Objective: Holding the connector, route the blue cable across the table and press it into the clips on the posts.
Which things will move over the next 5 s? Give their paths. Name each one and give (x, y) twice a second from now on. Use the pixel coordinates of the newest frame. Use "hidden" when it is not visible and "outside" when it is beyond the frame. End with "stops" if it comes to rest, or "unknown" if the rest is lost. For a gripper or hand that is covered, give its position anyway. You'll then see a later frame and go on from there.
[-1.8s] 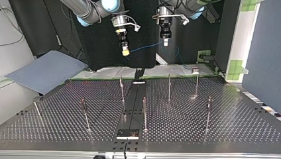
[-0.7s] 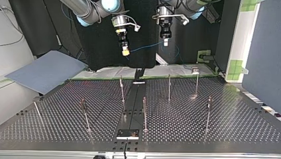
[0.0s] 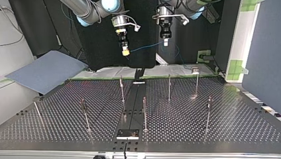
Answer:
robot's left gripper: (166, 45) (166, 45) (166, 45) (166, 45) (166, 45) (166, 45) (166, 46) (165, 47) (166, 47) (166, 48) (174, 46)

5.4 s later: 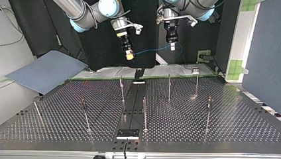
blue cable: (169, 47) (172, 54) (177, 63) (182, 66) (186, 70) (190, 76) (192, 81) (194, 87) (195, 89) (196, 91) (197, 93)
yellow connector: (130, 57) (133, 67) (140, 71) (144, 74) (151, 78) (157, 83) (159, 87) (160, 92) (161, 95) (161, 98) (161, 100)
robot's left gripper: (173, 50) (176, 57) (184, 64) (202, 70) (207, 75) (215, 81) (220, 89) (222, 94) (224, 100) (233, 108) (226, 115)
robot's right gripper: (131, 56) (134, 67) (141, 70) (145, 74) (152, 76) (156, 82) (157, 86) (160, 90) (162, 92) (162, 95) (162, 98)

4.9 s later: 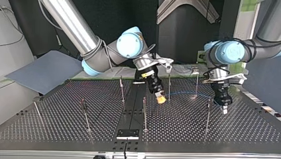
blue cable: (197, 93) (197, 95) (198, 95) (200, 95) (201, 96) (200, 96) (198, 96) (198, 96) (198, 96) (197, 98) (196, 103)
yellow connector: (161, 100) (160, 101) (159, 103) (160, 105) (162, 108) (162, 107) (163, 107) (163, 107) (162, 107) (161, 108) (159, 109)
robot's left gripper: (226, 113) (226, 116) (228, 116) (235, 115) (236, 116) (229, 110) (228, 110) (227, 109) (225, 111) (224, 114) (221, 114)
robot's right gripper: (162, 97) (160, 99) (159, 99) (161, 101) (162, 106) (162, 105) (163, 104) (163, 104) (162, 104) (162, 105) (159, 106)

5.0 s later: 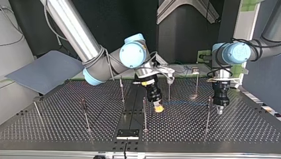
blue cable: (196, 103) (196, 104) (196, 103) (195, 102) (195, 102) (195, 102) (195, 101) (195, 101) (195, 102) (195, 100) (194, 93)
yellow connector: (159, 109) (158, 109) (159, 109) (158, 109) (158, 109) (158, 108) (158, 108) (158, 108) (158, 108) (158, 107) (156, 100)
robot's left gripper: (221, 114) (222, 109) (234, 99) (221, 87) (212, 85) (209, 89) (204, 95) (200, 101) (196, 109) (196, 110) (193, 98)

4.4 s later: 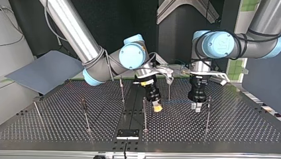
blue cable: (195, 102) (194, 94) (193, 87) (192, 82) (192, 81) (191, 82) (190, 83) stops
yellow connector: (158, 108) (156, 101) (154, 94) (153, 87) (154, 80) (151, 80) (148, 82) (145, 84) stops
robot's left gripper: (196, 110) (193, 101) (191, 89) (185, 80) (181, 78) (180, 80) (180, 83) (183, 84) (181, 82) (181, 79) (182, 82)
robot's right gripper: (158, 105) (159, 103) (156, 93) (152, 84) (153, 76) (152, 77) (148, 79) (144, 81) (145, 83) (151, 79) (148, 80)

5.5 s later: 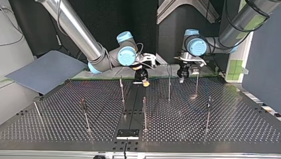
yellow connector: (146, 84) (148, 83) (147, 84) (145, 85) (143, 86) (141, 87) stops
robot's left gripper: (182, 82) (180, 77) (181, 79) (181, 87) (181, 88) (182, 91) (183, 87) (185, 80) (182, 74) (174, 72) (168, 73)
robot's right gripper: (146, 81) (148, 81) (147, 81) (146, 82) (143, 83) (140, 85) (140, 85) (140, 84) (141, 84) (140, 84) (140, 87)

